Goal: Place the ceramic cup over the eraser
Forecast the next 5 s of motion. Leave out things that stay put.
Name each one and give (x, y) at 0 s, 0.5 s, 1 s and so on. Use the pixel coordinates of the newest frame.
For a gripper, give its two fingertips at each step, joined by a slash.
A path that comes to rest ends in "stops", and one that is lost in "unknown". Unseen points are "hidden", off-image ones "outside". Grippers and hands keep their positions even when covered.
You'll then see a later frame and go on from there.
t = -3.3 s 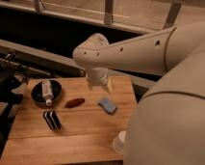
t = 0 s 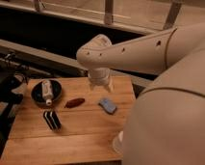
robot's right gripper: (93, 89)/(113, 91) (93, 88)/(113, 90) (94, 88)/(114, 91) (112, 93)/(133, 98) (133, 102)/(155, 111) (136, 110)/(149, 116) (134, 113)/(142, 117) (131, 114)/(139, 117) (128, 114)/(144, 120) (126, 118)/(151, 134) (124, 117)/(138, 125)

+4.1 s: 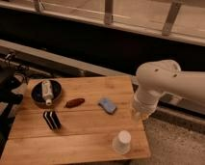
white cup: (122, 142) (122, 142) (122, 142) (122, 142) (122, 142) (122, 142) (122, 142) (121, 142) (120, 142) (125, 140) (123, 147)
robot's right gripper: (128, 114)/(146, 123) (126, 119)/(150, 135) (124, 116)/(137, 122) (121, 121)/(144, 134) (120, 128)/(144, 144) (116, 134)/(139, 151) (117, 137)/(133, 149) (122, 139)/(125, 141) (122, 137)/(124, 139) (120, 135)/(124, 138) (114, 134)/(132, 146)

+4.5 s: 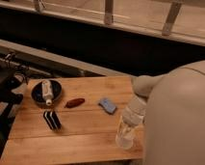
white cup: (125, 140) (123, 147) (123, 147) (123, 147) (123, 147) (123, 146) (123, 146) (122, 145) (121, 144) (120, 142) (119, 141)
robot's right gripper: (120, 135)/(124, 138) (114, 134)/(132, 146) (114, 127)/(138, 144) (118, 128)/(141, 146) (117, 136)/(139, 155) (112, 142)/(132, 159) (118, 144)/(126, 150) (121, 146)/(122, 147) stops

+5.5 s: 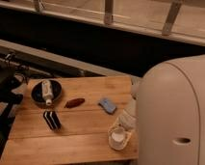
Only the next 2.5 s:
white cup: (118, 139) (119, 137) (119, 134) (118, 132) (106, 120) (94, 109)
robot's right gripper: (116, 140)/(117, 141) (117, 138)/(119, 139) (117, 136)/(118, 137) (116, 134)/(118, 135) (103, 126)/(105, 127) (90, 112)/(92, 113)

